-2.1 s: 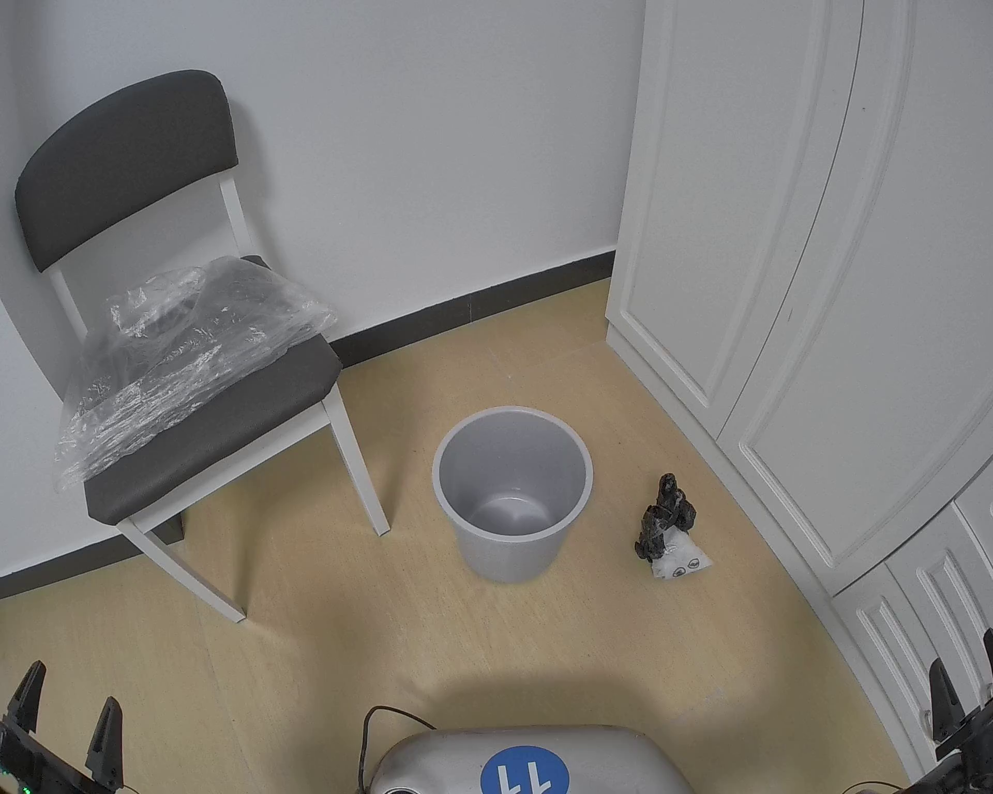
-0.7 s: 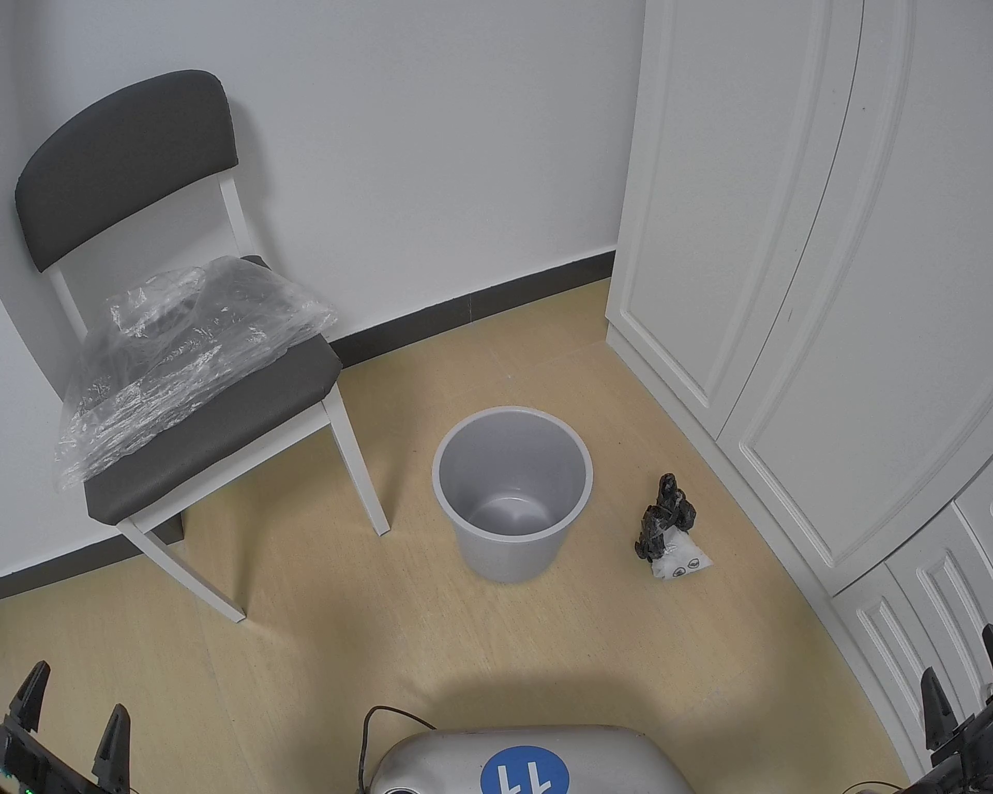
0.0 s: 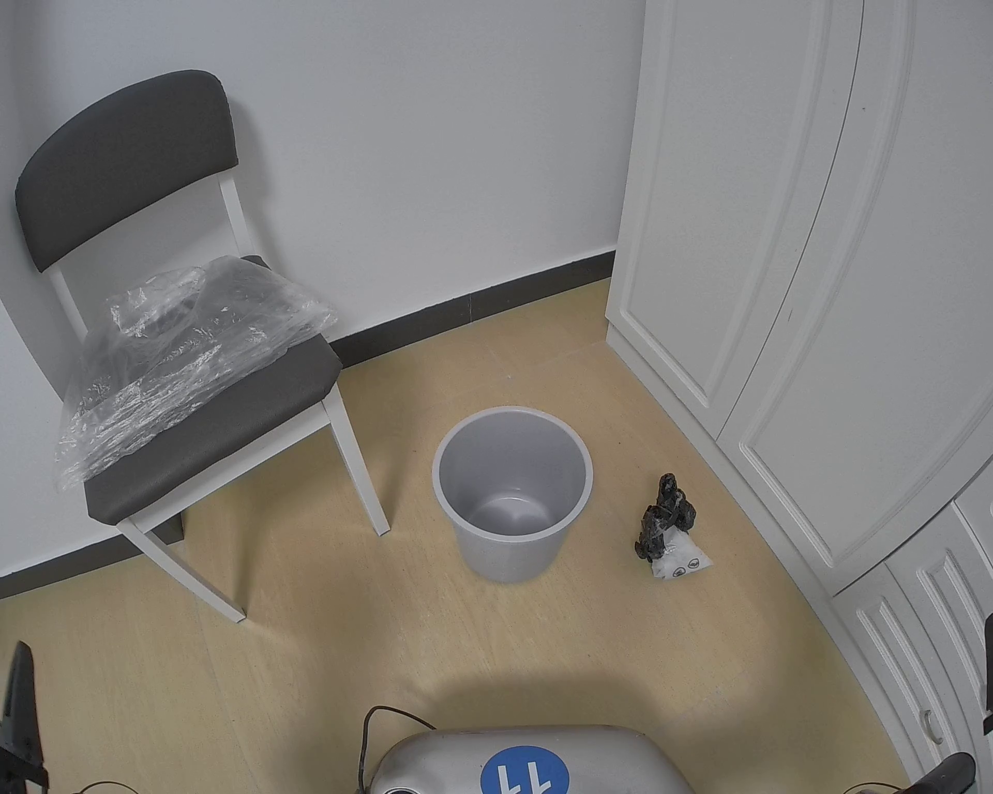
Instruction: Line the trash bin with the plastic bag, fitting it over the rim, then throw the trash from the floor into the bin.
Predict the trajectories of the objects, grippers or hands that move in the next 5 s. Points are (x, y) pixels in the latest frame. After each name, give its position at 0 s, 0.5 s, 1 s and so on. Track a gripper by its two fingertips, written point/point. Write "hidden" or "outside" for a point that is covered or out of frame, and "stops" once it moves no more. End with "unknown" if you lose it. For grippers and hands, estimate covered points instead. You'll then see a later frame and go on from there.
robot's left gripper: outside/(24, 643) outside/(35, 529) (25, 427)/(97, 475) (71, 419)/(134, 467) (77, 392)/(135, 435) (74, 397)/(131, 437) (79, 402)/(135, 441) (66, 361)/(122, 394) (44, 315)/(103, 339) (68, 338)/(128, 361) (77, 354)/(136, 376)
robot's right gripper: (992, 616)/outside outside (931, 377)/(976, 388) (906, 382)/(954, 390) (903, 384)/(951, 391) (900, 385)/(950, 392) (902, 374)/(951, 383) stops

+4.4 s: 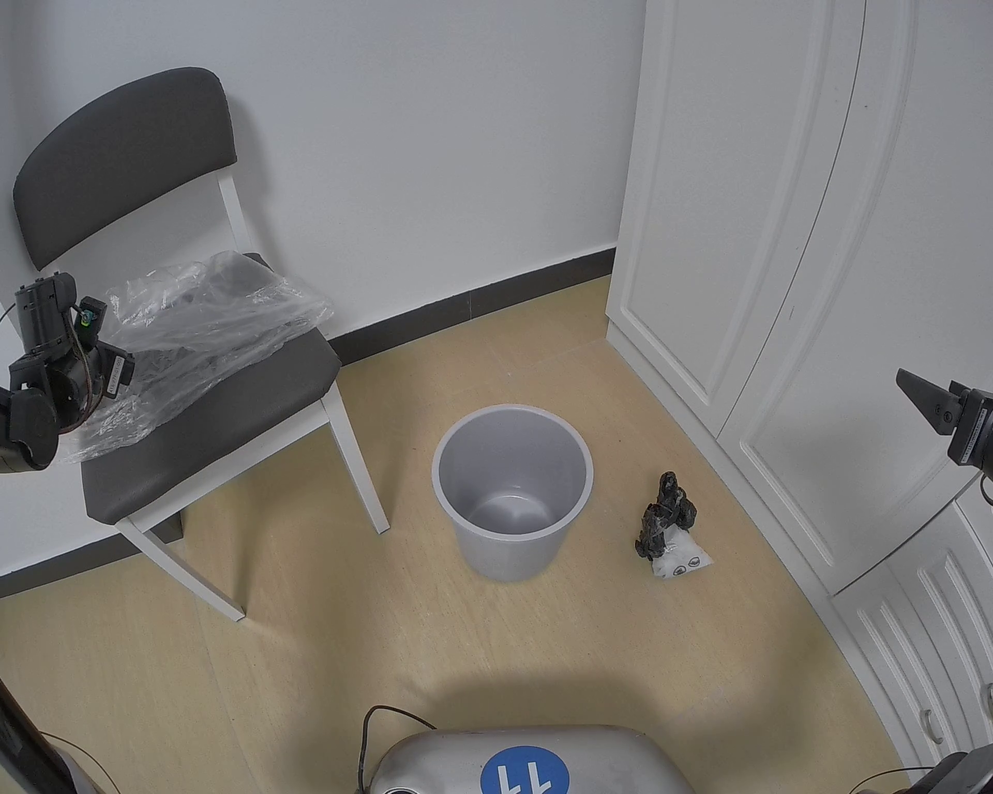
clear plastic bag: (186, 347) (187, 348) (188, 349) (192, 350) (233, 377) (286, 419) (327, 464) (387, 468) (418, 446) (428, 435) (447, 421)
robot's left gripper: (65, 332)/(125, 355) (76, 352)/(134, 374) (89, 361)/(132, 378) (126, 364)/(130, 365) (179, 349)/(184, 349) (217, 326)/(222, 325) (287, 274)/(292, 271) (313, 248)/(319, 245) (345, 241)/(351, 237) (356, 224)/(363, 220) (354, 221)/(361, 217)
robot's right gripper: (901, 375)/(951, 386) (900, 375)/(950, 386) (900, 373)/(950, 384) (899, 353)/(948, 370) (868, 384)/(919, 390) (803, 438)/(867, 432) (709, 518)/(784, 495) (611, 649)/(693, 603) (536, 663)/(621, 621) (430, 726)/(517, 691) (405, 658)/(494, 645)

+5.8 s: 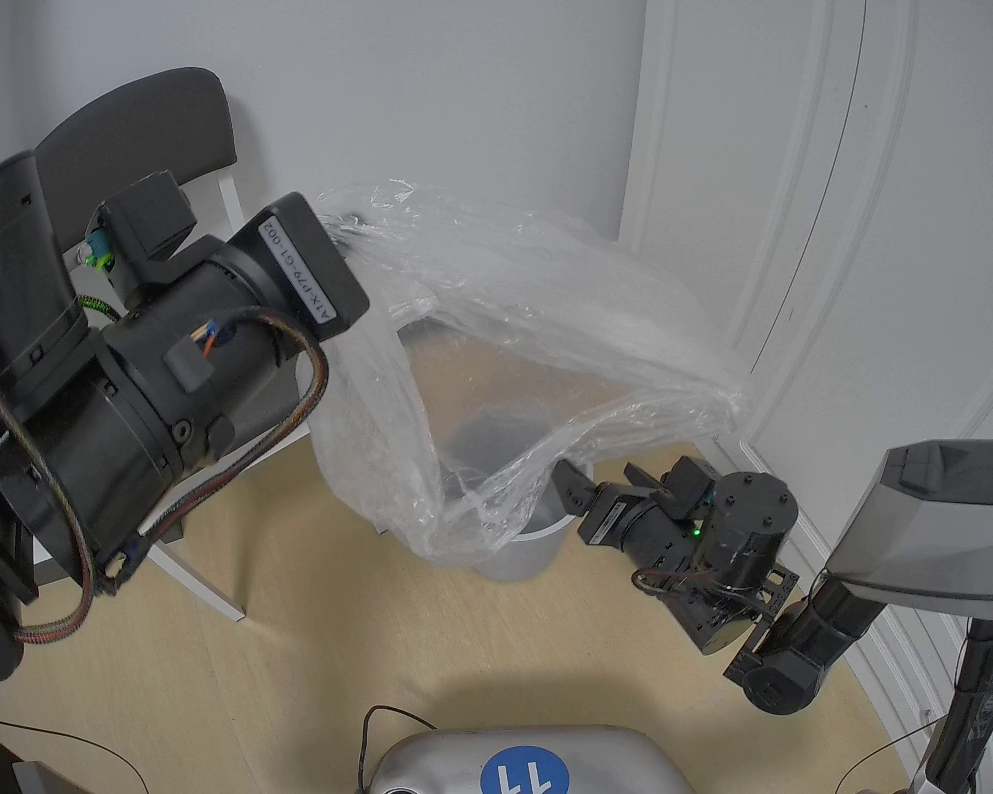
clear plastic bag: (500, 361) (494, 369) (479, 385) (452, 414) (425, 442) (438, 410) (450, 378) (429, 377) (425, 379) (414, 379) (389, 381)
robot's left gripper: (353, 227)/(360, 223) (352, 225)/(358, 221) (364, 230)/(370, 226) (372, 229)/(379, 225) (380, 232)/(387, 228) (365, 201)/(372, 196) (351, 178)/(358, 173) (330, 158)/(337, 152) (323, 161)/(329, 156) (328, 167)/(335, 161) (330, 165)/(337, 159)
robot's right gripper: (552, 453)/(626, 468) (588, 451)/(661, 459) (525, 671)/(601, 636) (415, 620)/(500, 616) (416, 584)/(501, 587) (415, 570)/(500, 576) (468, 491)/(548, 509) (485, 525)/(566, 529) (528, 551)/(606, 540) (506, 550)/(585, 541) (455, 576)/(538, 573)

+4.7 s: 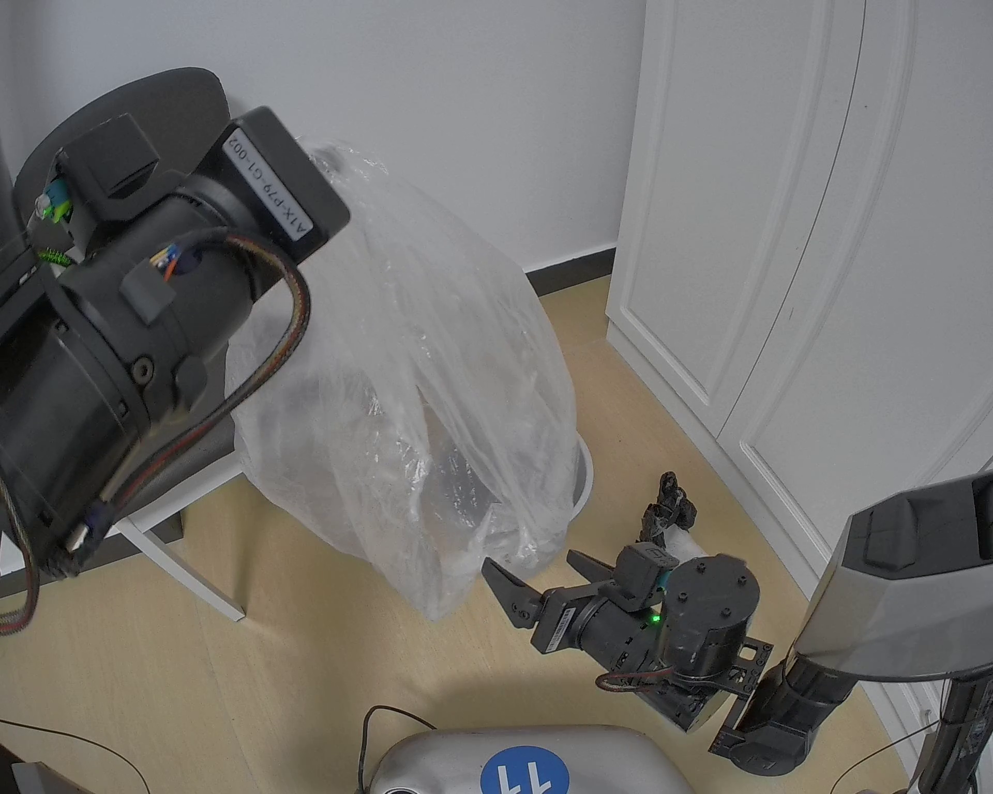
clear plastic bag: (403, 380) (380, 382) (386, 380) (395, 377) (431, 381) (527, 396) (596, 452) (607, 489) (602, 487) (596, 477) (590, 467)
robot's left gripper: (330, 166)/(336, 161) (331, 165)/(337, 159) (332, 164)/(338, 159) (333, 165)/(339, 159) (326, 180)/(332, 175) (345, 273)/(352, 270) (389, 401)/(395, 401) (414, 453)/(421, 454) (405, 423)/(411, 424) (386, 408)/(393, 408) (375, 405)/(381, 405)
robot's right gripper: (488, 564)/(568, 555) (437, 569)/(522, 572) (420, 563)/(506, 570) (453, 543)/(503, 550) (515, 521)/(519, 521) (663, 447)/(667, 447) (772, 470)/(775, 469) (791, 455)/(794, 454) (787, 481)/(791, 480) (793, 487)/(796, 486) (789, 474)/(793, 473)

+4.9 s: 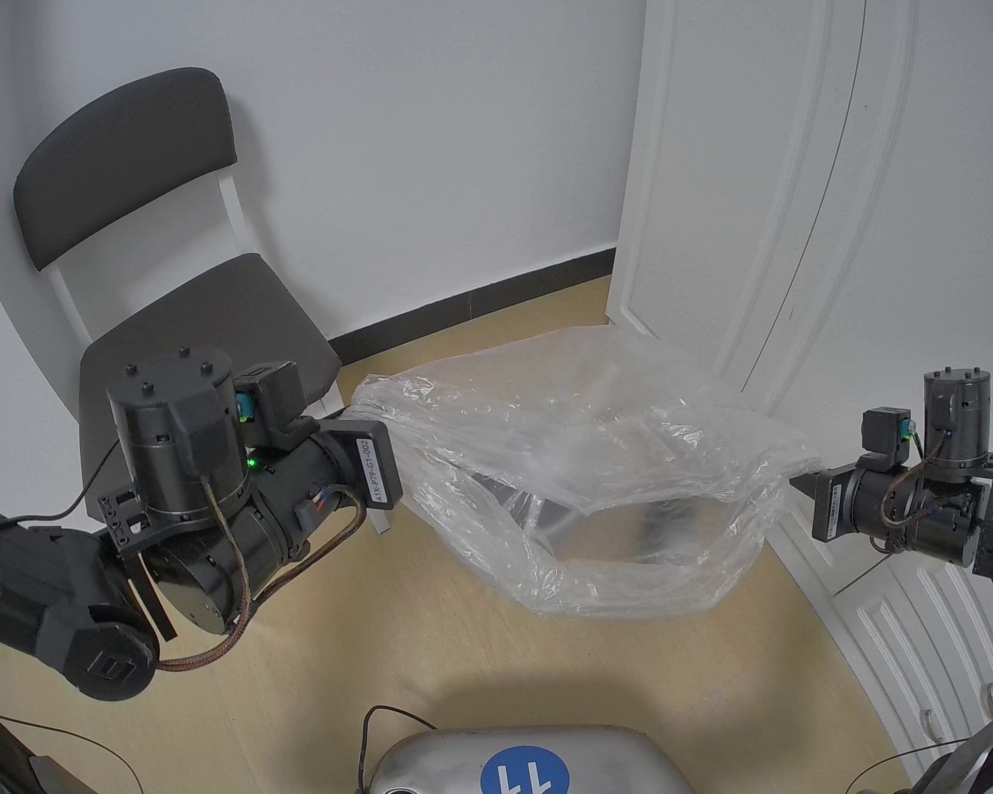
clear plastic bag: (591, 468) (583, 464) (580, 465) (583, 459) (583, 458) (573, 470) (551, 473) (524, 450) (526, 475) (520, 490) (526, 470)
robot's left gripper: (375, 405)/(381, 405) (372, 409)/(378, 409) (363, 414)/(369, 414) (400, 390)/(405, 390) (491, 396)/(497, 396) (517, 396)/(522, 396) (479, 413)/(484, 412) (444, 373)/(449, 371) (446, 392)/(451, 391) (449, 409)/(454, 408) (446, 366)/(450, 364)
robot's right gripper: (792, 476)/(796, 475) (783, 479)/(787, 479) (787, 488)/(791, 487) (771, 449)/(774, 449) (686, 426)/(690, 426) (648, 448)/(651, 448) (631, 442)/(634, 443) (631, 427)/(634, 429) (626, 425)/(630, 428) (607, 451)/(610, 453) (632, 409)/(635, 412)

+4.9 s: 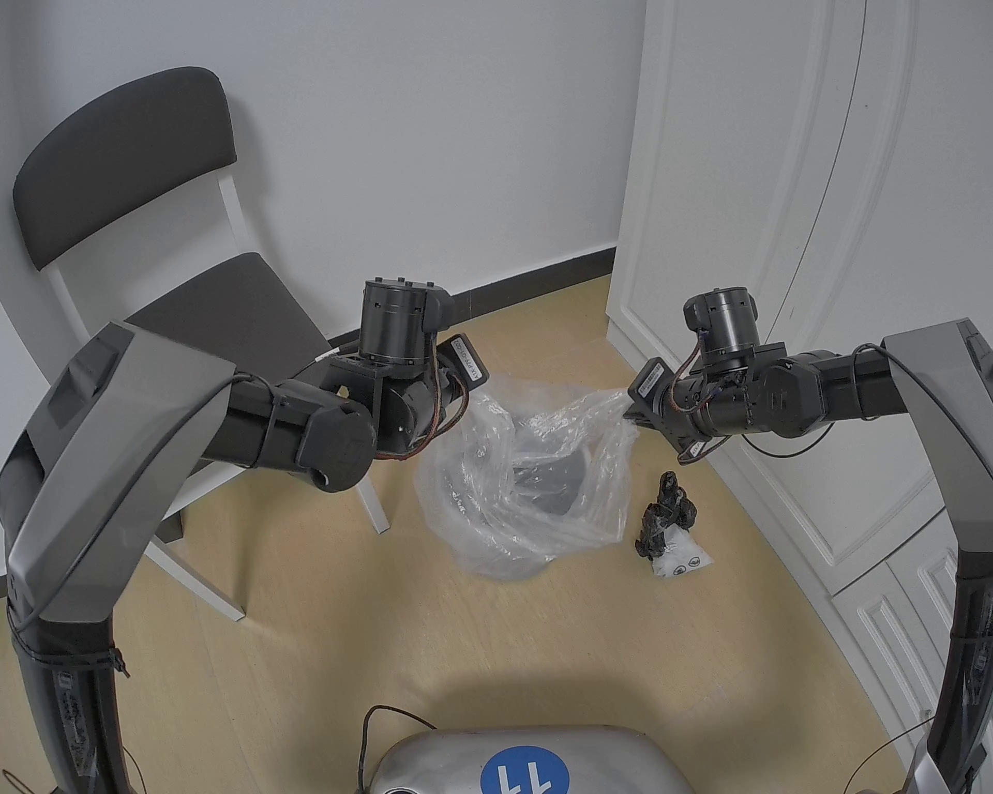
clear plastic bag: (523, 473) (537, 460) (551, 447) (543, 451) (542, 451) (541, 450) (540, 449) (539, 449) (538, 448) (559, 450) (546, 458)
robot's left gripper: (447, 369)/(451, 367) (461, 359)/(465, 356) (472, 384)/(475, 381) (483, 383)/(487, 381) (488, 367)/(491, 365) (492, 384)/(495, 382) (482, 410)/(486, 408) (476, 388)/(479, 386) (473, 365)/(477, 363) (492, 374)/(496, 372) (479, 394)/(483, 393)
robot's right gripper: (626, 416)/(629, 418) (642, 380)/(644, 383) (629, 384)/(631, 386) (608, 385)/(610, 387) (592, 409)/(594, 410) (578, 448)/(581, 448) (592, 465)/(595, 465) (607, 458)/(610, 457) (617, 441)/(620, 440) (637, 427)/(640, 428) (615, 419)/(617, 420)

